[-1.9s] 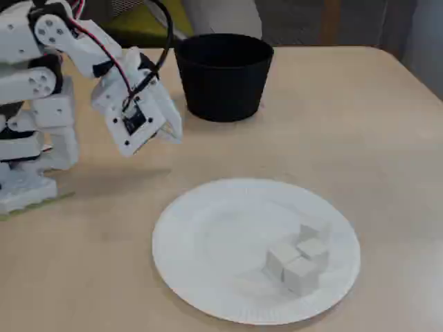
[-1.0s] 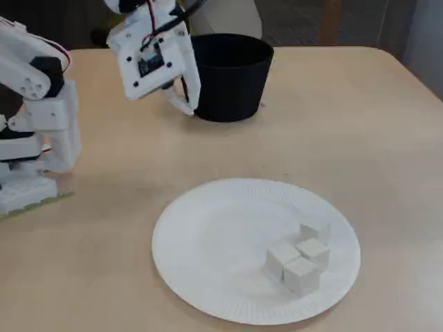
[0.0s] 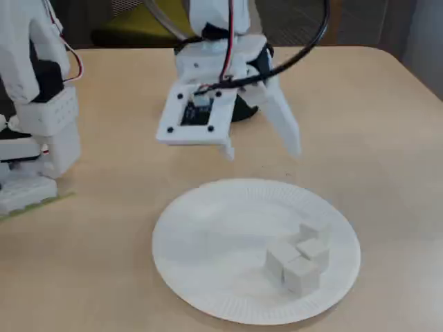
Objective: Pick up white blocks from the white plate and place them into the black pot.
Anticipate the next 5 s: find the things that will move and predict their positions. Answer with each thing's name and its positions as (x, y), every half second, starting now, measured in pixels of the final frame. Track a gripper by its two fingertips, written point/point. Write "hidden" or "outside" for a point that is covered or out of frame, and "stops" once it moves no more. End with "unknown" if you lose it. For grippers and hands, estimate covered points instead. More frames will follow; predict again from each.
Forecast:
white block: (315, 232) (315, 232) (314, 235) (314, 237) (314, 240) (312, 243) (310, 246) (309, 246) (307, 241) (306, 242) (318, 212)
white block: (313, 256) (313, 256) (311, 260) (310, 263) (308, 267) stops
white block: (283, 261) (283, 261) (273, 265) (262, 269) (251, 273) stops
white block: (301, 277) (301, 277) (296, 279) (290, 282) (284, 284) stops
gripper: (234, 161)/(292, 162) (257, 199)/(315, 206) (275, 211)/(327, 220) (296, 228)/(343, 237) (320, 235)/(320, 235) (296, 232)/(344, 239) (297, 236)/(345, 252) (286, 241)/(332, 262) (302, 239)/(328, 249) (305, 243)/(320, 250) (320, 210)/(337, 213)

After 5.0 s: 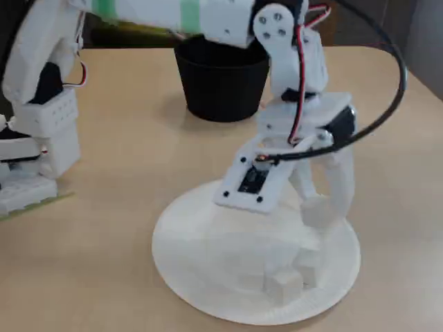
white block: (318, 212) (282, 141) (247, 71) (226, 28) hidden hidden hidden hidden hidden hidden hidden
white block: (308, 267) (308, 267) (308, 267) (308, 267) (308, 267) (308, 267) (307, 266) (301, 263) (309, 250) (307, 153) (278, 32)
gripper: (320, 210)/(337, 213) (291, 43)/(307, 36) (218, 32)/(227, 24) (219, 39)/(244, 17) (265, 77)/(265, 77) (265, 186)/(321, 189) (271, 246)/(332, 261) (280, 260)/(332, 275) (303, 271)/(322, 277) (351, 137)/(371, 131) (226, 25)/(238, 15)

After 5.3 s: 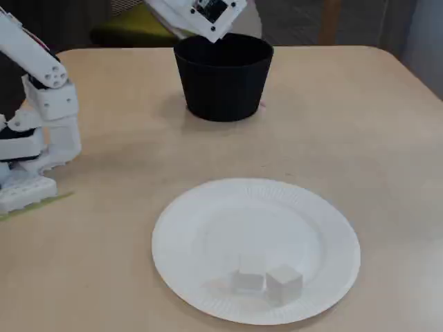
gripper: (219, 35)/(227, 24) (217, 52)/(225, 41) (225, 42)/(228, 37) (219, 111)/(219, 111) (219, 182)/(219, 182) (196, 196)/(196, 196) (204, 205)/(203, 207) (194, 210)/(191, 222) (196, 211)/(194, 234) (204, 224)/(202, 259) (227, 244)/(226, 278)

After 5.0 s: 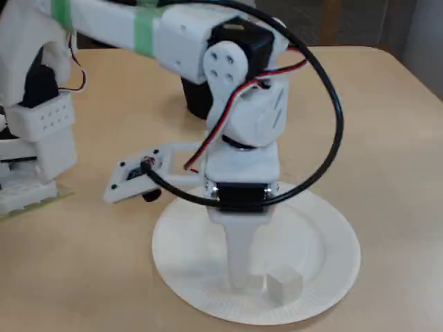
white block: (251, 273) (251, 273) (269, 249) (327, 40) (232, 7) (226, 45) (237, 73) hidden hidden hidden hidden
gripper: (227, 244)/(226, 278) (233, 256)/(232, 282) (251, 248)/(255, 263) (323, 52)/(342, 43) (230, 16)/(239, 7) (218, 40)/(226, 32) (231, 45)/(248, 31) (233, 114)/(233, 114) (203, 191)/(212, 200) (239, 234)/(288, 264) (262, 260)/(310, 289)

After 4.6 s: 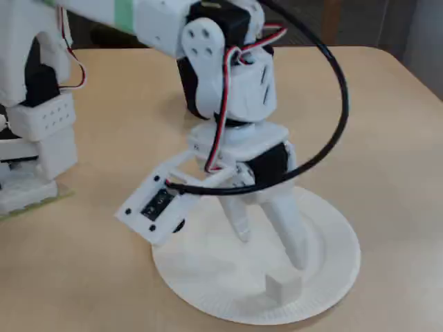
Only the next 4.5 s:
white block: (283, 285) (283, 285) (281, 284) (296, 177) (265, 86) (217, 23) hidden hidden hidden hidden
gripper: (247, 240)/(298, 271) (267, 263)/(312, 291) (282, 283)/(297, 292) (287, 233)/(303, 239) (259, 26)/(274, 18) (223, 26)/(231, 16) (226, 31)/(249, 1) outside (201, 77)/(201, 77) (194, 135)/(194, 135)

